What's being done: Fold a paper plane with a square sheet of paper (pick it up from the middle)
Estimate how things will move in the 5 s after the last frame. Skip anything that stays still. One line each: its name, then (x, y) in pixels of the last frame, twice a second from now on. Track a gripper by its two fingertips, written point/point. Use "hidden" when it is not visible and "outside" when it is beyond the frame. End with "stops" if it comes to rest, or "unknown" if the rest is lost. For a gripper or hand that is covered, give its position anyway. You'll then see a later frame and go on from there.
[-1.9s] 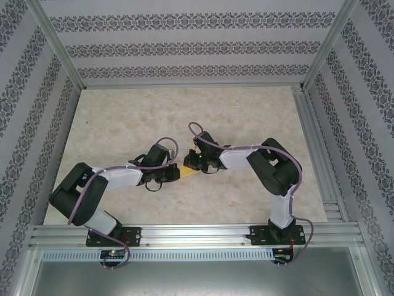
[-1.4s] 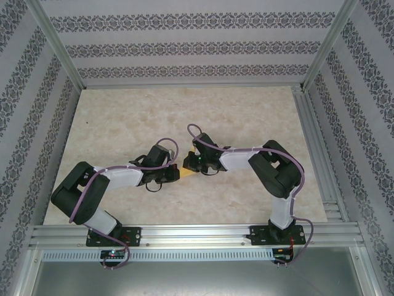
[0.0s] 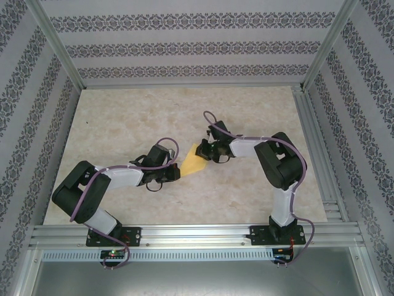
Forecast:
yellow folded paper: (195, 162) (195, 161) (193, 161) (192, 159) (186, 147) (180, 139) (174, 138) (166, 137) (159, 136) (164, 142) (169, 149)
robot's left gripper: (179, 176)/(179, 176) (178, 177)/(180, 176) (171, 168)/(180, 165) (164, 167)/(176, 162) (166, 163)/(178, 155) (174, 153)/(178, 148) (174, 150)/(176, 148) (174, 151)/(174, 151) (158, 147)/(158, 147) (154, 153)/(155, 153) (167, 160)/(178, 164)
robot's right gripper: (197, 155)/(197, 155) (210, 140)/(215, 143) (193, 156)/(202, 160) (188, 156)/(190, 157) (183, 142)/(183, 143) (177, 137)/(178, 137) (178, 138)/(178, 139) (183, 137)/(187, 141) (213, 131)/(228, 136) (222, 139)/(237, 144) (223, 141)/(239, 147)

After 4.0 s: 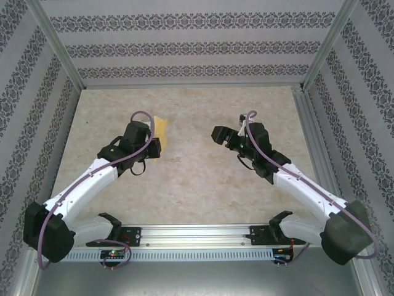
yellow folded paper: (159, 136) (164, 142) (169, 149) (172, 155) (173, 155) (174, 155) (176, 159) (178, 164) stops
robot's left gripper: (158, 147)/(159, 147) (154, 153)/(155, 153) (167, 160)/(177, 164) (143, 162)/(161, 159) (134, 168)/(150, 159) (137, 167)/(153, 158) (146, 169)/(161, 161) (153, 171)/(167, 164) (155, 172)/(169, 165) (163, 174)/(174, 168) (170, 177)/(178, 172)
robot's right gripper: (213, 131)/(227, 136) (221, 139)/(237, 144) (223, 141)/(239, 147) (187, 150)/(198, 151) (162, 166)/(168, 165) (171, 165)/(177, 165) (177, 174)/(182, 173) (179, 169)/(183, 169) (182, 169)/(184, 168) stops

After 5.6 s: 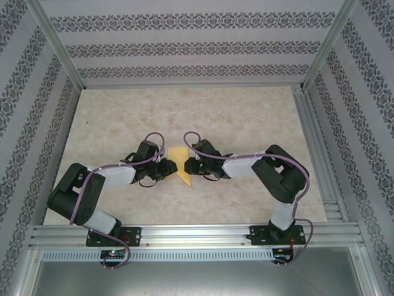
robot's left gripper: (174, 173)/(177, 170) (175, 170)/(178, 168) (176, 167)/(176, 166) (175, 162)/(176, 162) stops
robot's right gripper: (186, 168)/(188, 168) (186, 168)/(188, 168) (185, 168)/(189, 168) (187, 158)/(196, 155) (180, 178)/(188, 172) (179, 173)/(182, 170) (183, 177)/(185, 176) (178, 173)/(182, 169) stops

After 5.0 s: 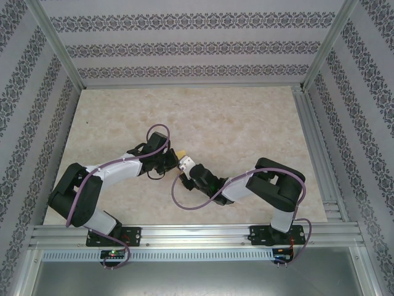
yellow folded paper: (180, 164) (182, 163) (184, 161) (186, 162) (188, 162) stops
robot's left gripper: (177, 164)/(177, 164) (169, 164)/(179, 158) (162, 164)/(174, 156) (167, 163)/(178, 157) (175, 163)/(182, 160) (181, 164)/(185, 162) (184, 160)/(186, 159) stops
robot's right gripper: (180, 172)/(183, 169) (182, 171)/(182, 171) (185, 164)/(185, 164) (187, 166)/(187, 166) (190, 167)/(190, 167) (191, 166)/(191, 166) (190, 166)/(191, 166) (190, 166)/(190, 166) (190, 166)/(191, 166) (190, 167)/(192, 168) (194, 171)/(196, 172)

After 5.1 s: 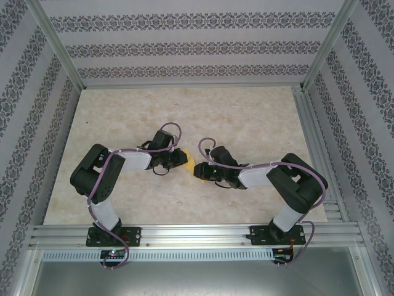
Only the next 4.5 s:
robot's left gripper: (184, 162)/(187, 161) (184, 162)/(187, 161) (184, 162)/(188, 161) (190, 164)/(194, 163) (190, 168)/(193, 167) stops
robot's right gripper: (193, 172)/(196, 173) (195, 174)/(195, 174) (195, 174)/(195, 174) (195, 174)/(195, 174) (195, 174)/(195, 174) (194, 174)/(195, 174) (197, 177)/(198, 177) (199, 179)/(200, 179) (202, 180)/(203, 180) (193, 177)/(194, 178)

